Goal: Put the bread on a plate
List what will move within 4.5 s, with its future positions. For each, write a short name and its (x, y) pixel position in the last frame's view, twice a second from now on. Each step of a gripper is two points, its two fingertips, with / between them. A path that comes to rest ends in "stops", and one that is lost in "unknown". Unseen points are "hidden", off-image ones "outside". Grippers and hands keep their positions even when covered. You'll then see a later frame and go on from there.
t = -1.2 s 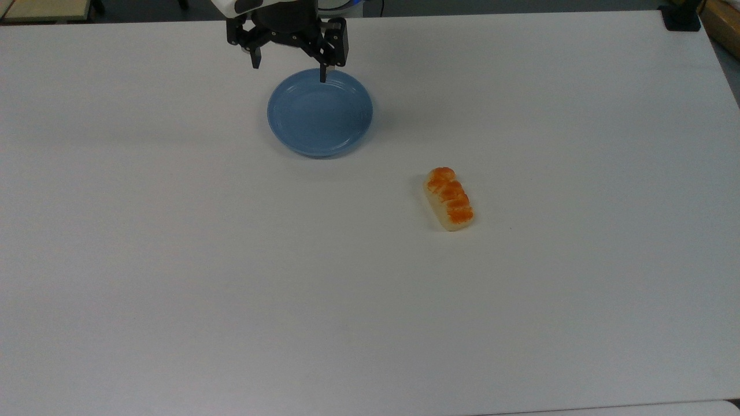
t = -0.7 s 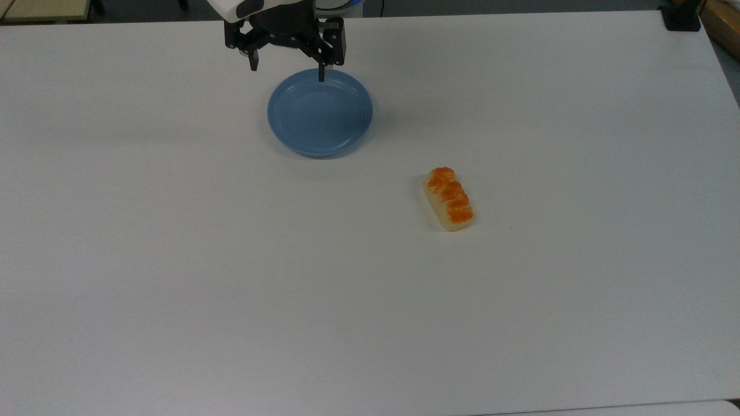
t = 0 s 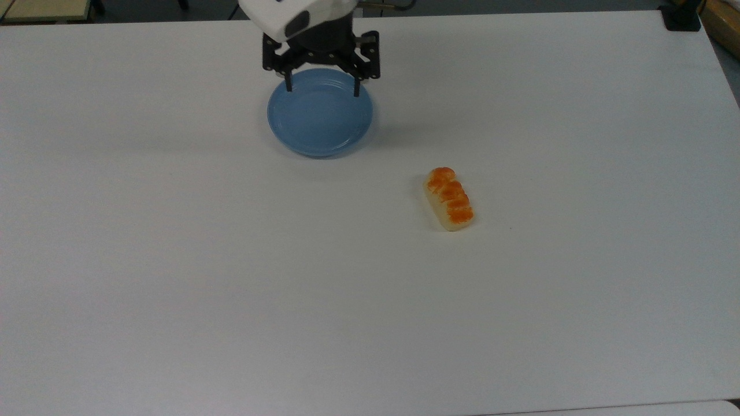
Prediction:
golden bread roll: (450, 199) (450, 199) (450, 199) (450, 199) (449, 201) (408, 151) (357, 113) (334, 113) stops
gripper: (290, 84)/(352, 89) (366, 147)/(422, 143) (411, 179)/(460, 170) (418, 189)/(461, 181) (436, 191)/(446, 189) (397, 138)/(408, 136) (343, 96)/(351, 95) (323, 96)/(336, 93) (302, 102)/(347, 93) (284, 75)/(341, 77)

